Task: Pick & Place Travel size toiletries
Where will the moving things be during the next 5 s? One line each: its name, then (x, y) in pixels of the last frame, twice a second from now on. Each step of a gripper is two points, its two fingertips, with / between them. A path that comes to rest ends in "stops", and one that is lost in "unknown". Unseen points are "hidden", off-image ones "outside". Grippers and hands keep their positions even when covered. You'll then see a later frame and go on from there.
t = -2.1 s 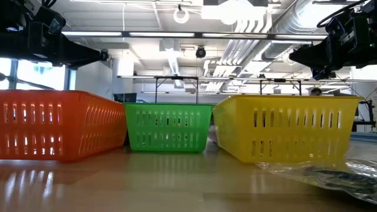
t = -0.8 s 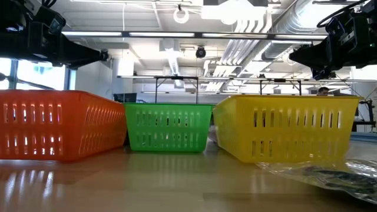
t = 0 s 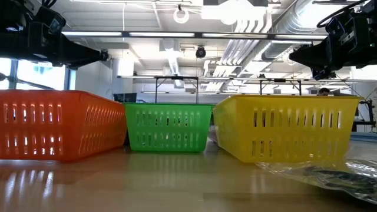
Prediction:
robot's right gripper: (291, 58)/(291, 58) (291, 58)/(291, 58) (291, 58)/(291, 58) (291, 58)/(291, 58) (290, 58)/(290, 58) (291, 58)/(290, 58) (291, 58)/(291, 58) (290, 57)/(290, 57) (291, 57)/(290, 57) (290, 54)/(290, 54) (284, 63)/(284, 63)

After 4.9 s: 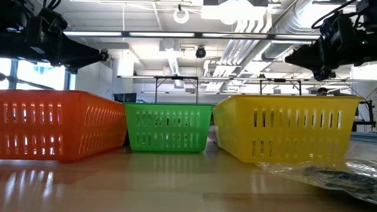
robot's right gripper: (286, 61)/(286, 61) (275, 66)/(275, 66) (271, 74)/(271, 74) (280, 90)/(280, 90) (294, 104)/(294, 104) (284, 101)/(284, 101) (285, 110)/(289, 111) (277, 107)/(297, 109) (282, 121)/(306, 121) (279, 133)/(300, 132) (282, 136)/(300, 136)

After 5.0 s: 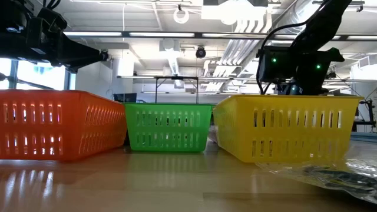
small green bottle: hidden hidden hidden hidden hidden (257, 82) (246, 67) (235, 77) (234, 92) (233, 108) hidden
robot's right gripper: (282, 136)/(300, 136) (284, 136)/(298, 136) (285, 136)/(298, 136) (284, 135)/(297, 134) (276, 116)/(287, 117) (251, 80)/(260, 87) (239, 63)/(246, 72) (228, 74)/(235, 84) (229, 100)/(238, 107) (229, 107)/(238, 115) (227, 91)/(236, 100)

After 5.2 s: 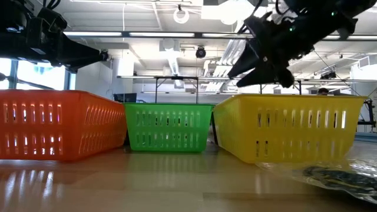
robot's right gripper: (229, 75)/(237, 84) (237, 61)/(242, 65) (238, 67)/(243, 69) (255, 86)/(258, 88) (285, 108)/(289, 109) (291, 111)/(294, 111) (287, 110)/(299, 112) (291, 122)/(306, 122) (305, 139)/(319, 137) (308, 141)/(316, 140) (310, 141)/(313, 140)

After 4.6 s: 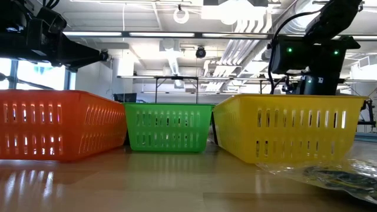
dark blue razor: hidden hidden hidden hidden (247, 59) (237, 55) (223, 51) (220, 52) (220, 51) (218, 45) (216, 37)
robot's left gripper: (102, 64)/(99, 61) (102, 64)/(98, 60) (102, 64)/(98, 60) (102, 64)/(98, 60) (102, 65)/(99, 60) (104, 47)/(100, 41) (109, 50)/(106, 43) (119, 52)/(117, 45) (139, 52)/(139, 46) (163, 45)/(164, 39) (170, 36)/(170, 28)
robot's right gripper: (309, 141)/(315, 140) (310, 141)/(313, 140) (307, 129)/(309, 129) (278, 94)/(280, 95) (247, 61)/(248, 62) (242, 62)/(243, 63) (223, 56)/(223, 57) (221, 56)/(222, 57) (221, 56)/(222, 57) (218, 44)/(218, 45) (209, 38)/(209, 39)

